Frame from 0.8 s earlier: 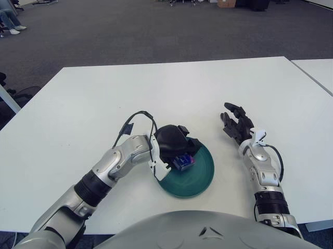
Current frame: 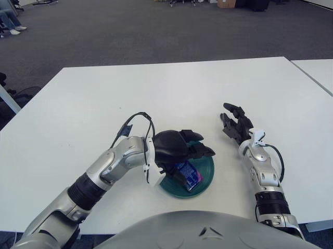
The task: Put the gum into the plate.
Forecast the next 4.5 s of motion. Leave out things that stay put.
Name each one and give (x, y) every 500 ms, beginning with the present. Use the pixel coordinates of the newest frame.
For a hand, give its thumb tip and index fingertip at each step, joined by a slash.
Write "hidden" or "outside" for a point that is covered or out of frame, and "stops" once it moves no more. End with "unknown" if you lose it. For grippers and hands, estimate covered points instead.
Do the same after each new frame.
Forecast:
left robot hand: (185, 184)/(214, 154) (182, 186)/(216, 151) (178, 155)/(201, 113) (148, 122)/(152, 100) (131, 111)/(121, 98) (132, 128)/(123, 110) (134, 141)/(130, 118) (138, 148)/(138, 124) (138, 147)/(139, 123) (133, 143)/(132, 119)
right robot hand: (224, 113)/(224, 104) (225, 113)/(224, 104) (221, 114)/(221, 104) (219, 115)/(220, 105) (219, 117)/(219, 106) (219, 118)/(219, 107) (219, 118)/(220, 107) (216, 123)/(216, 110) (203, 138)/(198, 116) (201, 139)/(198, 116)

